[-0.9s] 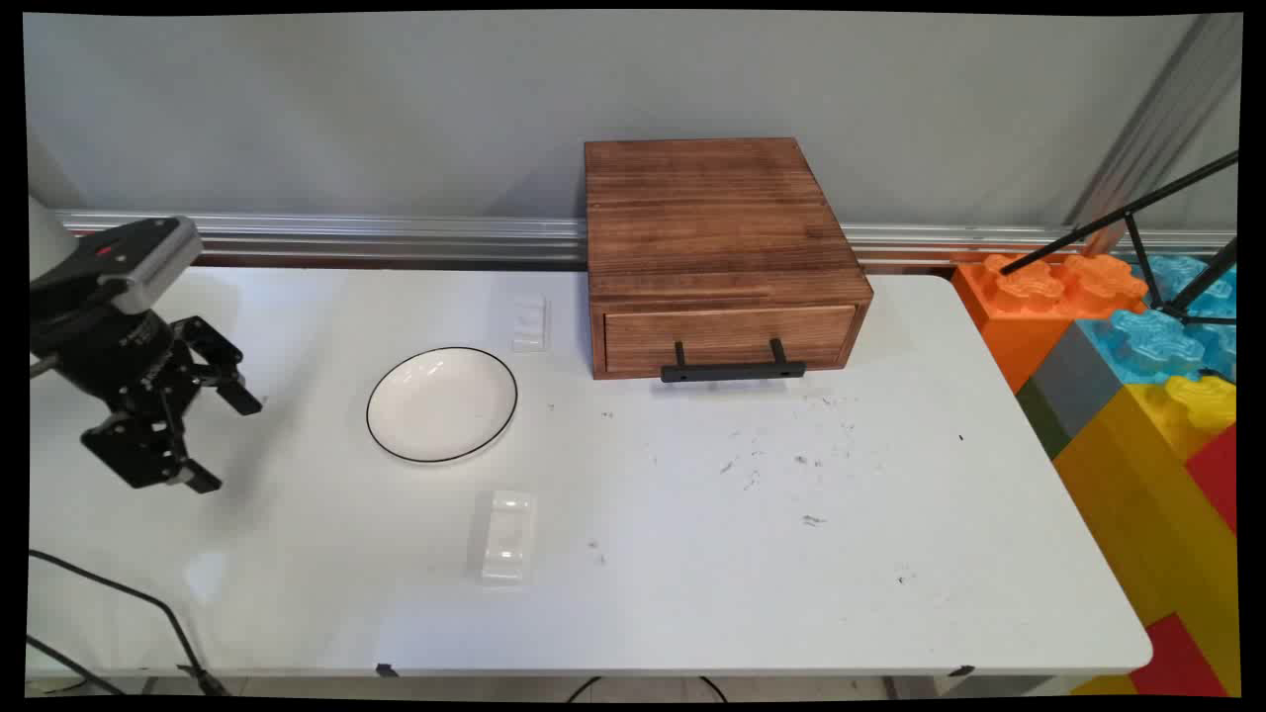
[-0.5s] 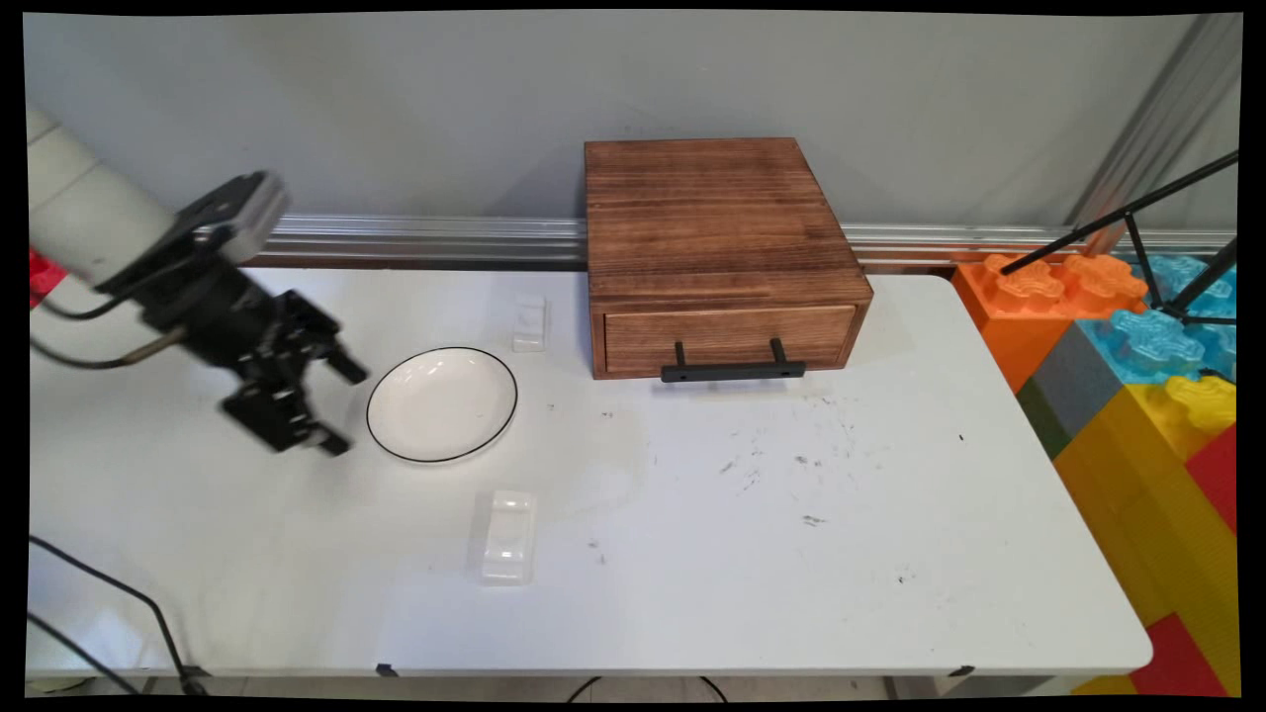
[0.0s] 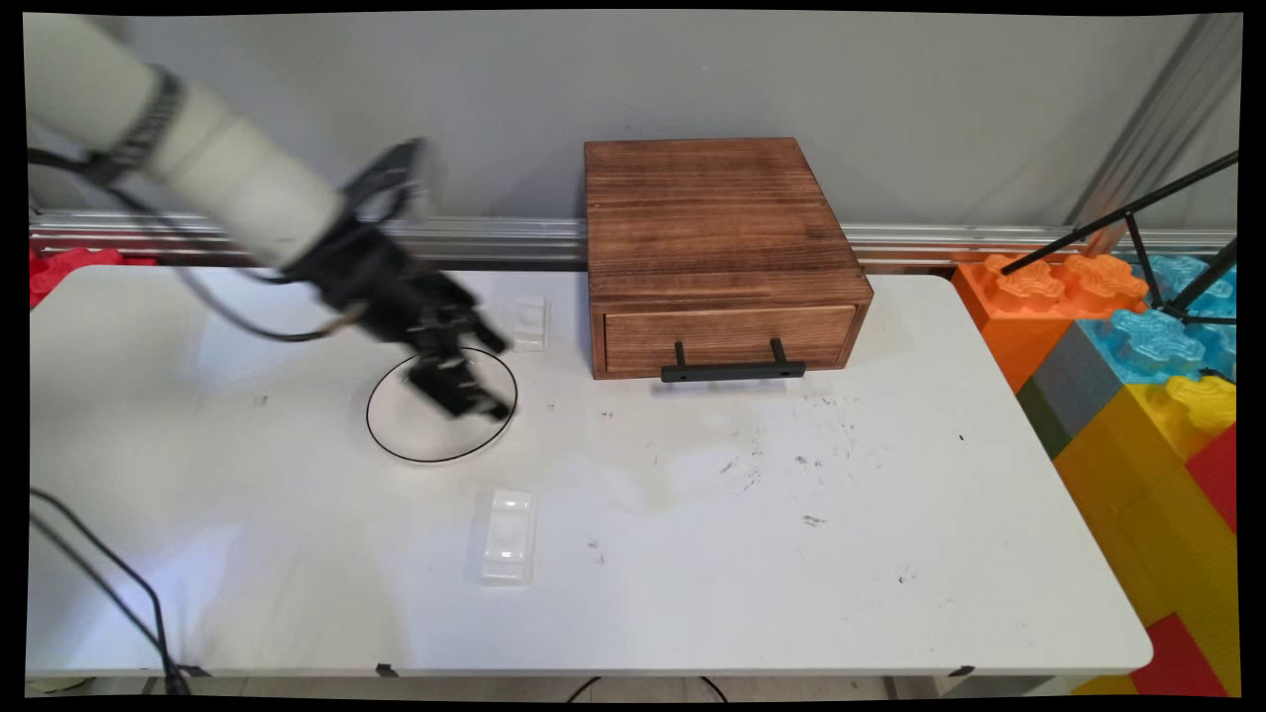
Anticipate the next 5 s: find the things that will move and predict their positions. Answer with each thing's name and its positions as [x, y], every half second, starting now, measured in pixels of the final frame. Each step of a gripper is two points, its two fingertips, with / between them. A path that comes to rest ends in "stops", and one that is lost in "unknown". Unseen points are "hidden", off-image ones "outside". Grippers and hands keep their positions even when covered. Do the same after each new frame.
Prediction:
black robot gripper: [502, 346]/[500, 413] [675, 344]/[691, 412] [707, 331]/[725, 394] [728, 317]/[746, 375] [730, 325]/[748, 382] [727, 336]/[743, 395] [723, 347]/[738, 407] [720, 357]/[735, 417] [717, 367]/[733, 427] [716, 377]/[732, 438] [720, 394]/[738, 460]

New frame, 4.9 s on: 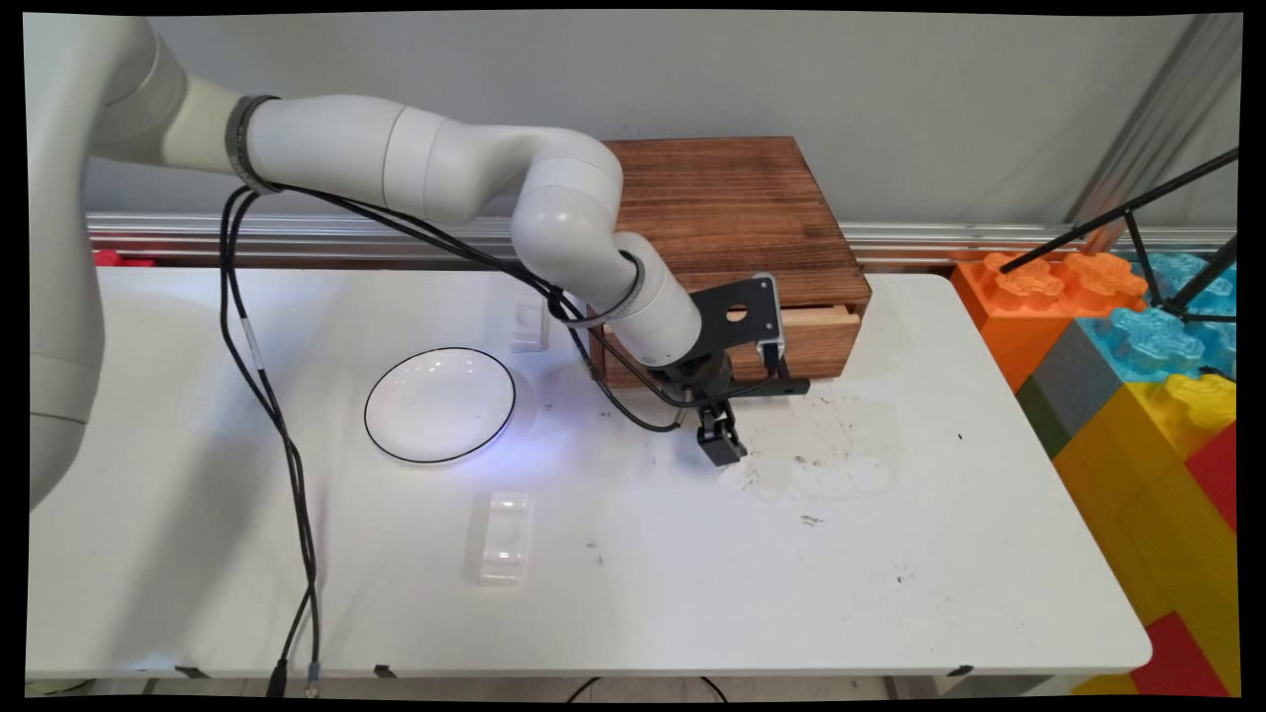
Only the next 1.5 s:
wooden drawer with black handle: [728, 350] [734, 361] [740, 380] [749, 403]
black robot gripper: [720, 392]/[738, 457] [724, 412]/[742, 479] [730, 450]/[750, 524] [744, 498]/[768, 577]

